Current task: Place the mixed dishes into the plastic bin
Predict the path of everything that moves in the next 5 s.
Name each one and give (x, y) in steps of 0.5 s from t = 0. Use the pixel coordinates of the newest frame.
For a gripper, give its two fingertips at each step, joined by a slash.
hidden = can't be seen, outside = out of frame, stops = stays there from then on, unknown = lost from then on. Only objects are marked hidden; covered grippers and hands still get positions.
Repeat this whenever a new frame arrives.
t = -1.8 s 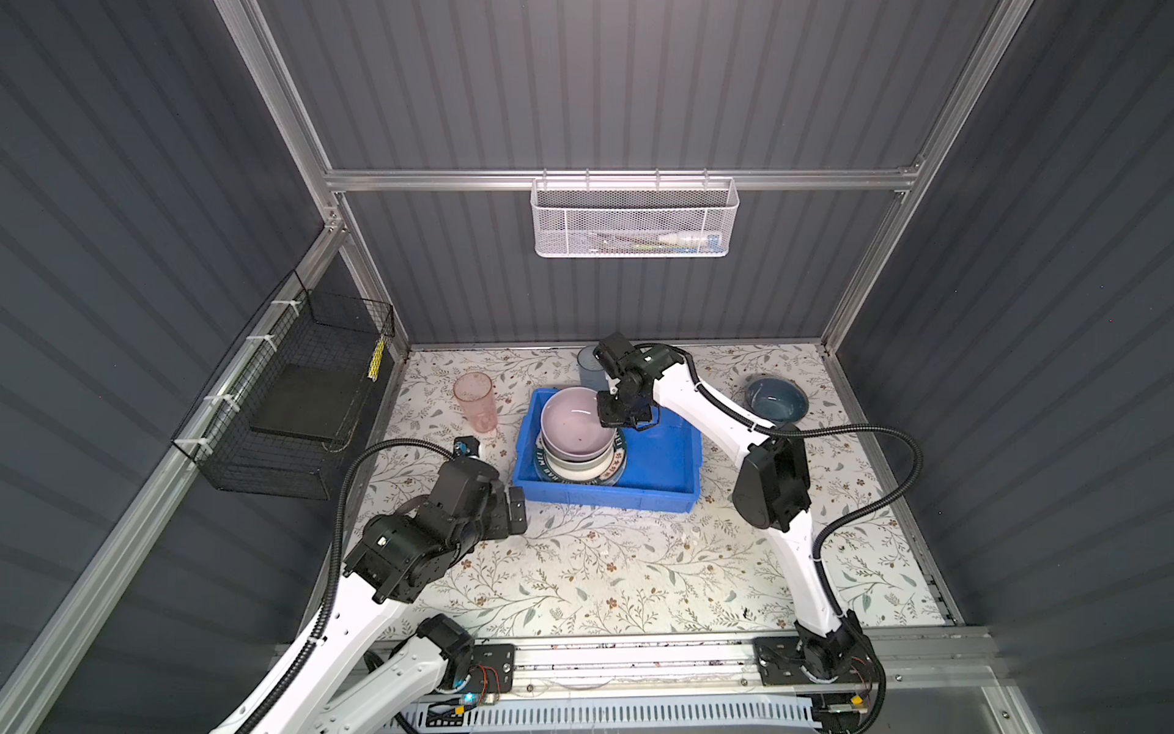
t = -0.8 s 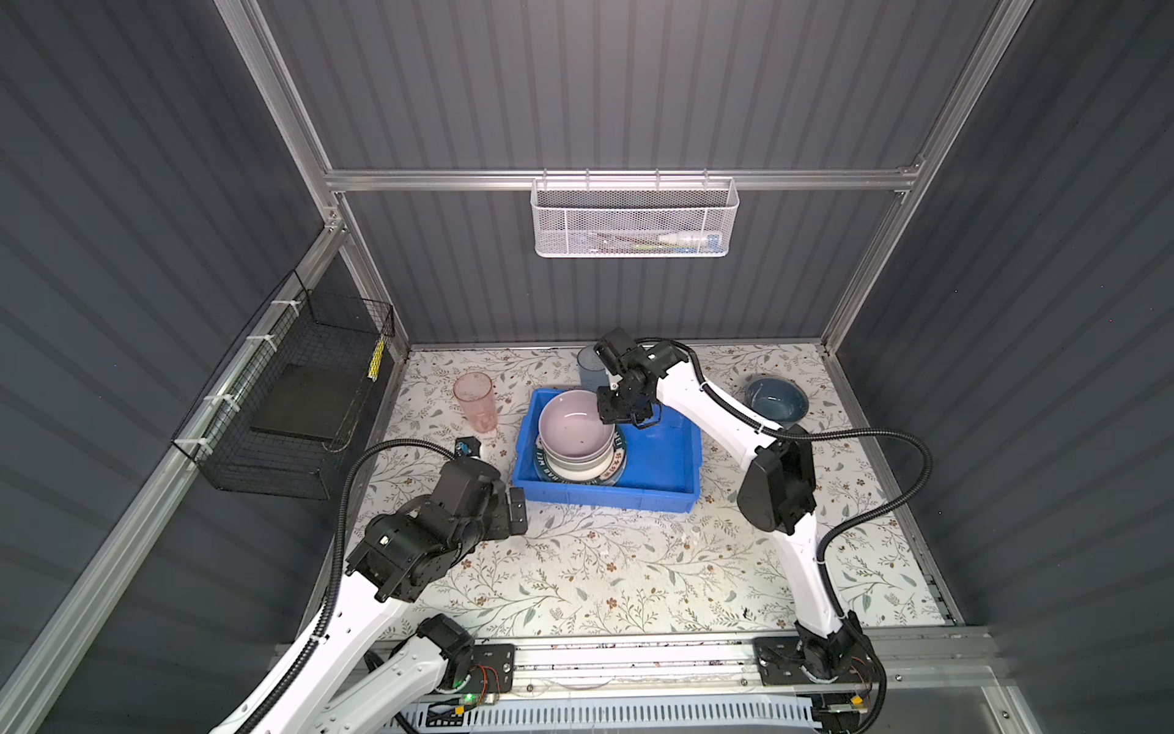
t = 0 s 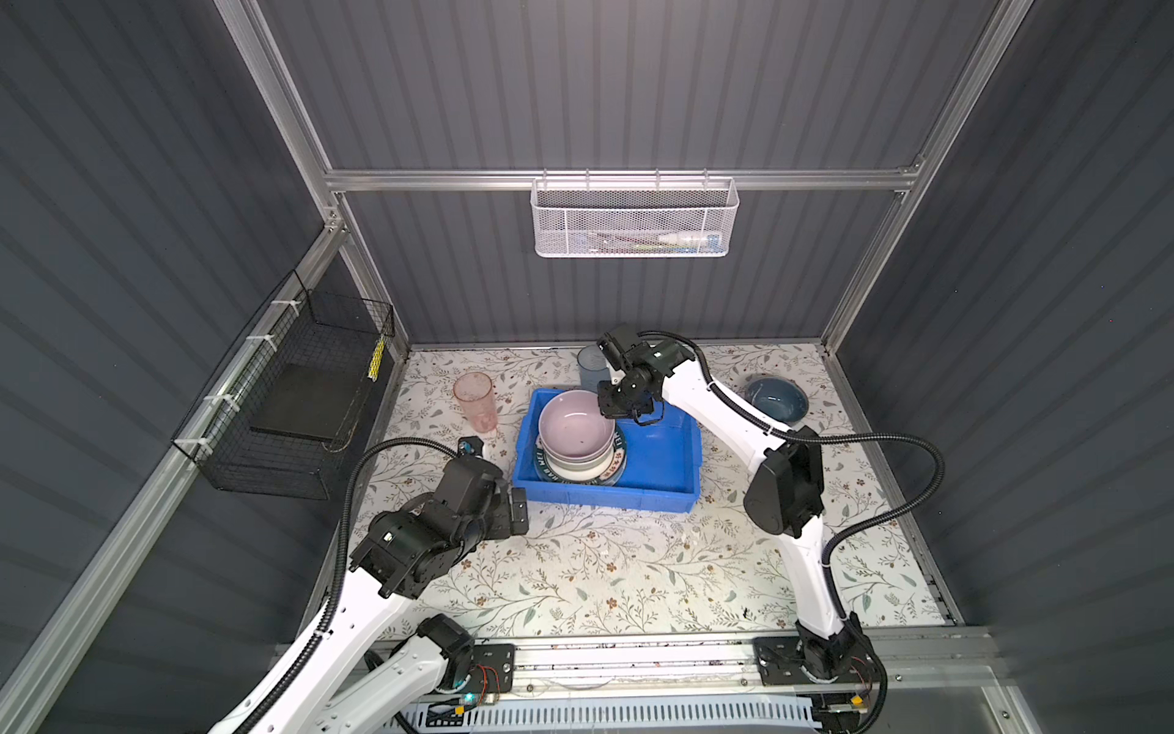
robot's right gripper: (604, 414)/(613, 413) (609, 421)/(613, 421) (612, 423)/(619, 423) (637, 403)/(664, 404) (755, 407)/(789, 419) (791, 415)/(823, 433) (789, 422)/(813, 439) (783, 425)/(800, 438) (783, 431)/(792, 437) (789, 400)/(805, 413) (786, 403)/(806, 418)

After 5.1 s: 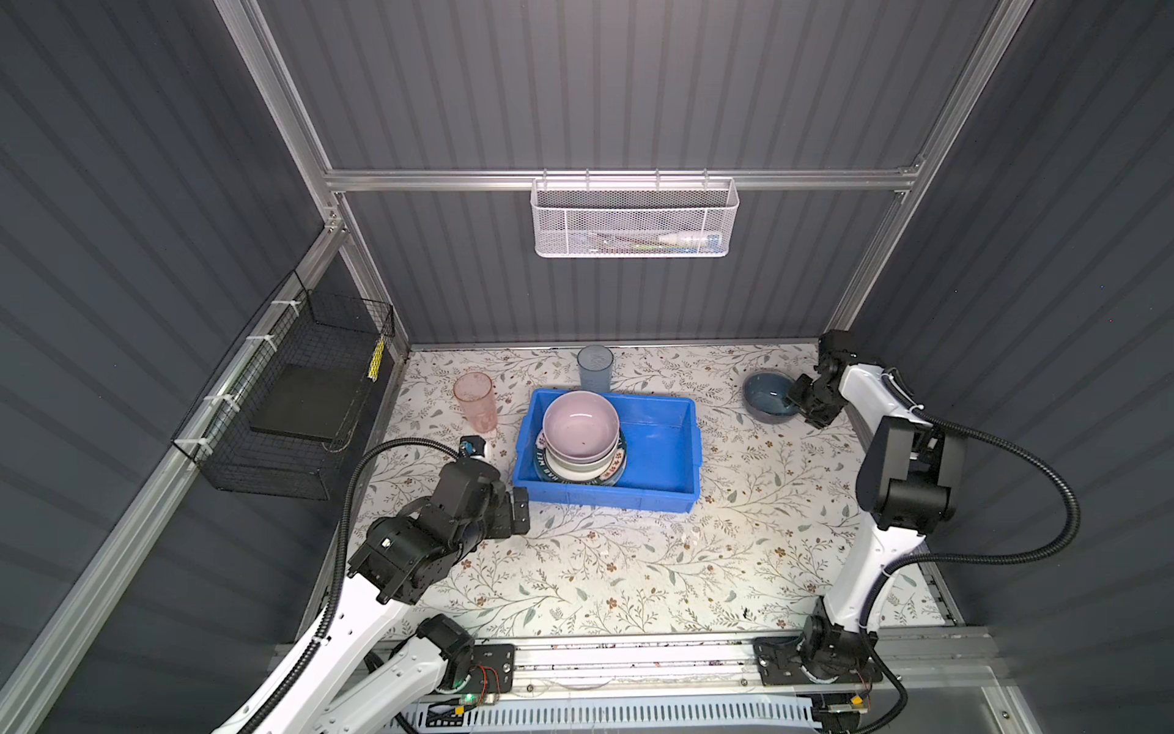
dark blue bowl: (772, 396) (772, 396) (767, 407) (757, 390) (698, 378) (626, 392) (588, 409) (582, 420) stops
robot's left gripper: (473, 500)/(527, 498) (473, 499)/(527, 498) (472, 499)/(526, 498) (473, 499)/(527, 498) (478, 494)/(532, 494) (477, 495)/(530, 495) (476, 496)/(529, 496) (475, 498)/(528, 498) (474, 498)/(527, 497) (472, 492)/(526, 489) (465, 445)/(514, 435)
robot's right gripper: (786, 405)/(804, 420) (781, 415)/(792, 423) (786, 424)/(789, 427) (788, 405)/(791, 407) (725, 387)/(728, 388) (649, 396)/(653, 396) (614, 404)/(618, 404) (612, 417)/(615, 417) (603, 415)/(613, 414) (601, 409)/(620, 407) (617, 430)/(644, 427)

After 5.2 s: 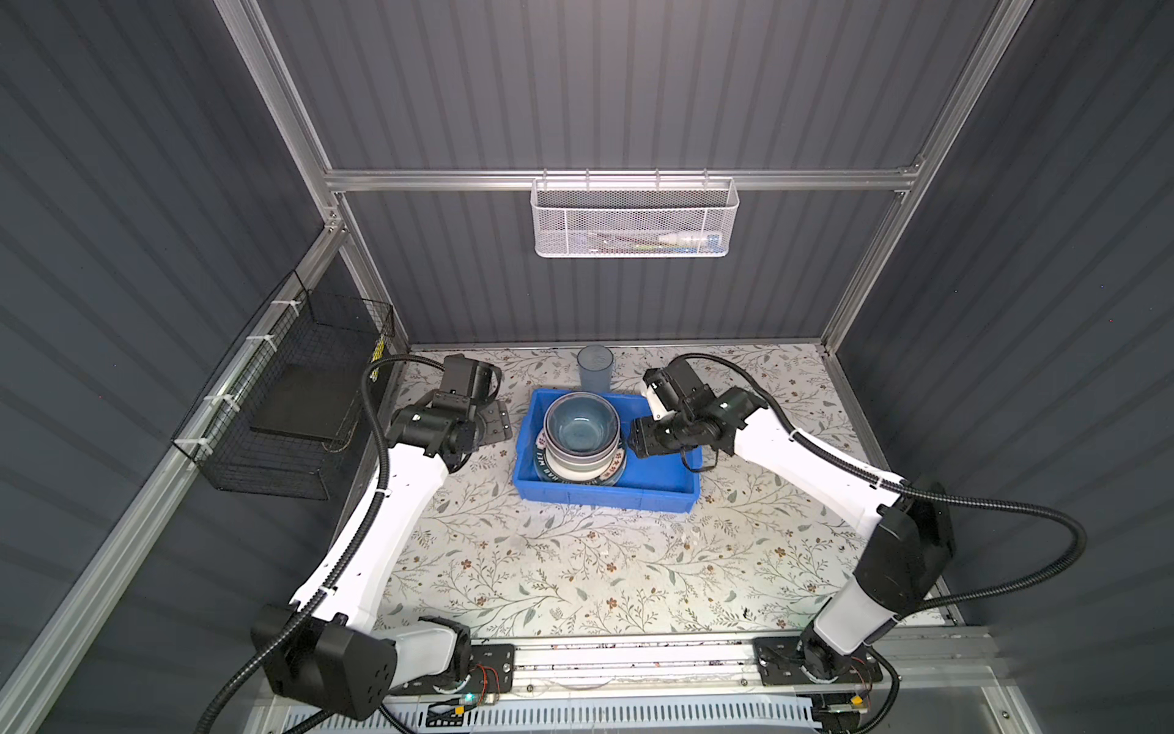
translucent pink cup: hidden (475, 400) (475, 400) (477, 401) (484, 403) (492, 403) (498, 387) (520, 361) (589, 373) (622, 389) (642, 405)
robot's left gripper: (457, 428)/(498, 419) (438, 407)/(466, 398) (441, 394)/(463, 387) (449, 391)/(469, 385) (457, 394)/(467, 391) (468, 395)/(470, 394) (472, 390)/(473, 390) (476, 348)/(478, 348) (559, 364)/(561, 364) (615, 407)/(617, 408) (624, 402)/(626, 403)
robot's right gripper: (628, 443)/(655, 439) (656, 462)/(687, 457) (665, 470)/(697, 467) (667, 467)/(699, 464) (674, 468)/(708, 466) (682, 465)/(716, 464) (681, 465)/(716, 463) (672, 446)/(703, 443) (663, 434)/(689, 431) (663, 410)/(690, 411) (662, 412)/(683, 411)

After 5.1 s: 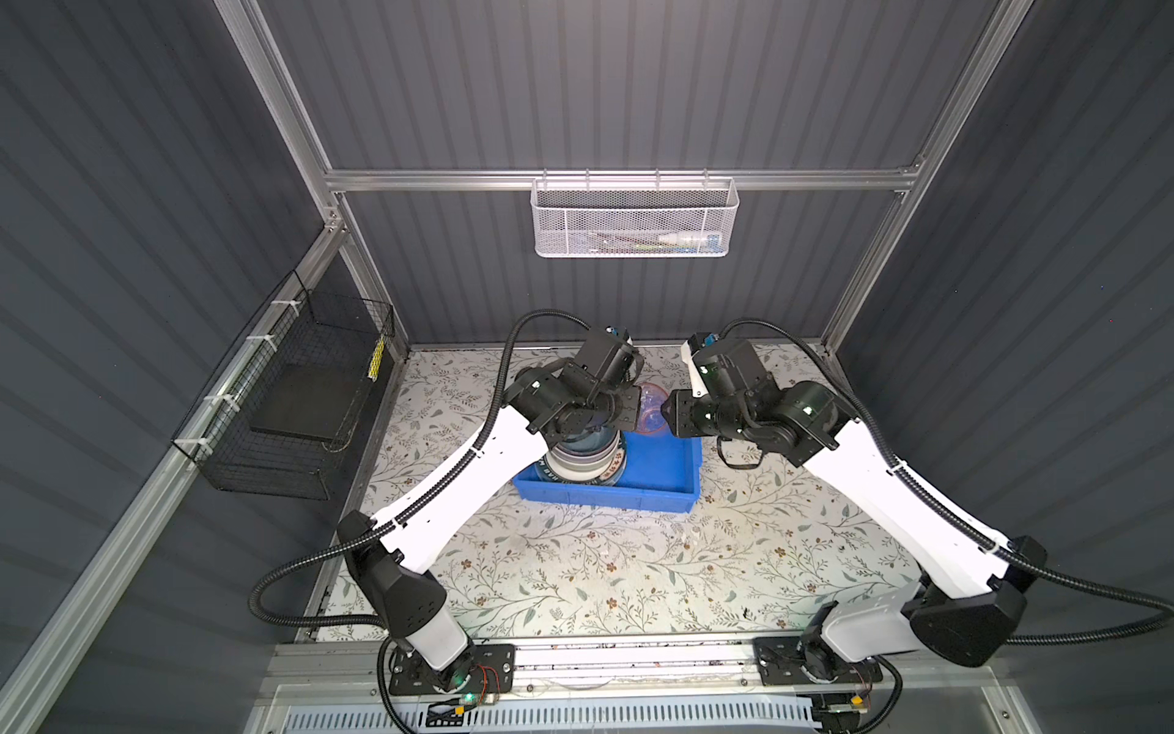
translucent pink cup: (648, 409) (650, 411) (652, 412) (657, 411) (663, 407) (670, 411) stops
robot's left gripper: (624, 403)/(626, 403) (627, 408)/(629, 408) (636, 410)/(637, 411) (587, 418)/(620, 421) (528, 436)/(568, 435) (513, 450)/(554, 448) (503, 468)/(544, 464) (499, 474)/(540, 470) (497, 469)/(538, 465) (484, 450)/(512, 445) (505, 459)/(522, 456)
robot's right gripper: (662, 409)/(680, 409) (663, 408)/(672, 407) (677, 412)/(679, 412) (698, 401)/(700, 401) (686, 401)/(689, 401) (691, 401)/(693, 400) (691, 402)/(693, 402) (690, 402)/(697, 401) (682, 398)/(709, 395) (689, 410)/(723, 411) (685, 461)/(715, 466)

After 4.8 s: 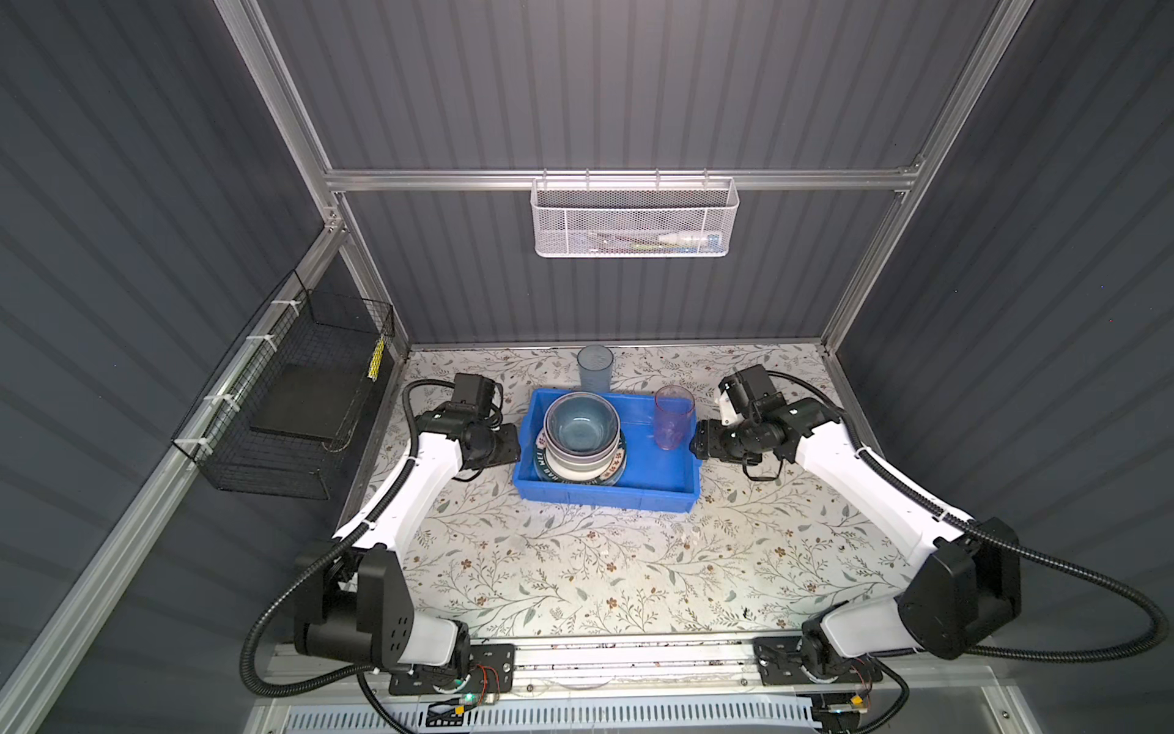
pink bowl: (581, 428) (581, 428) (581, 431) (587, 459) (596, 470) stops
dark blue bowl: (581, 426) (581, 426) (581, 429) (587, 457) (596, 468) stops
translucent pink cup: (673, 418) (673, 418) (671, 418) (679, 437) (688, 450) stops
blue plastic bin: (607, 450) (609, 450) (611, 451) (618, 477) (627, 488) stops
robot's left gripper: (498, 454)/(520, 450) (512, 471)/(525, 468) (521, 478)/(527, 477) (527, 514)/(533, 512) (525, 526)/(551, 518) (509, 412)/(538, 404) (550, 365)/(571, 357) (568, 360)/(586, 350) (580, 374)/(593, 368) (578, 383)/(584, 381) (574, 363)/(576, 362)
robot's right gripper: (690, 448)/(721, 452) (678, 471)/(705, 475) (691, 481)/(696, 481) (705, 504)/(710, 505) (710, 521)/(728, 524) (713, 503)/(740, 506) (691, 465)/(718, 467) (689, 464)/(717, 466) (690, 464)/(718, 467) (690, 464)/(718, 466) (681, 456)/(706, 458)

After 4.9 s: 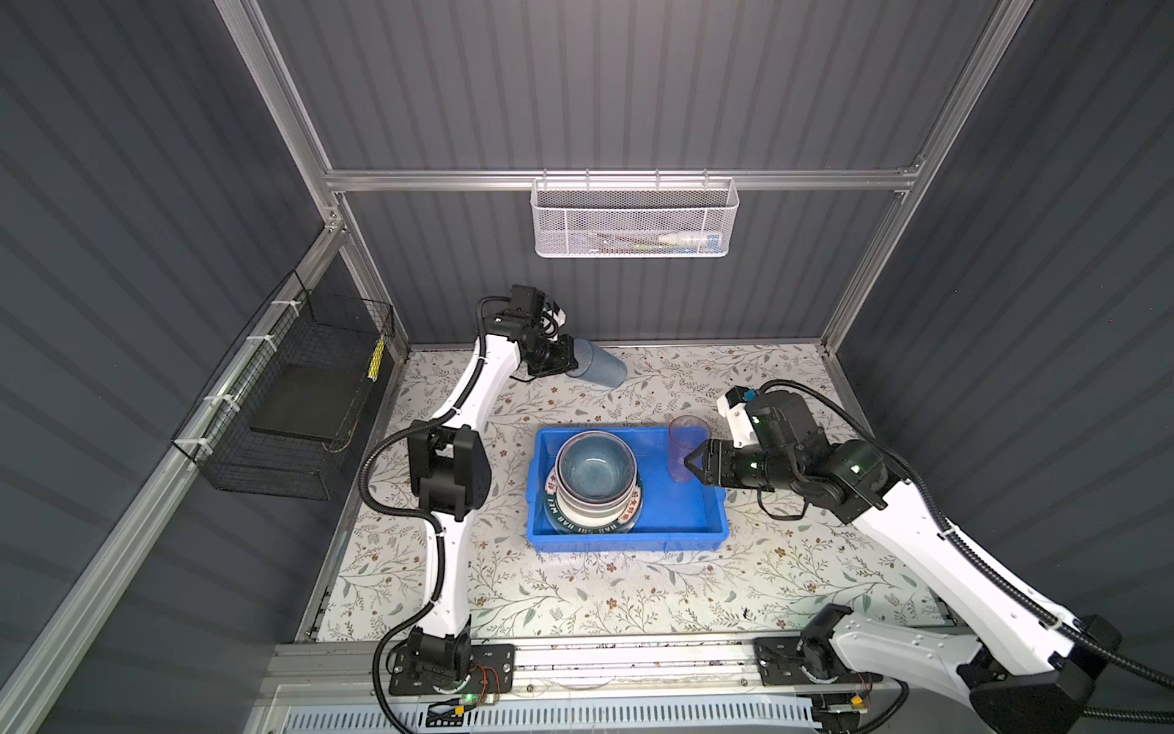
translucent blue cup: (594, 365) (613, 382) (591, 406) (587, 407) (588, 407) (591, 410) (595, 413) (621, 417) (670, 460) (686, 481) (701, 501)
robot's left gripper: (576, 365)/(578, 365) (583, 381)/(586, 381) (568, 407)/(571, 407) (566, 410)/(569, 410) (561, 408)/(564, 408) (565, 414)/(568, 414) (567, 409)/(578, 409) (548, 411)/(583, 411) (523, 441)/(576, 442) (497, 455)/(553, 460) (484, 457)/(541, 460)
robot's right gripper: (685, 461)/(710, 464) (650, 423)/(673, 421) (604, 408)/(626, 403) (599, 405)/(618, 401) (592, 400)/(603, 398) (597, 405)/(605, 403) (609, 408)/(611, 407) (641, 405)/(643, 404) (697, 453)/(699, 452) (724, 486)/(726, 486) (724, 494)/(726, 494)

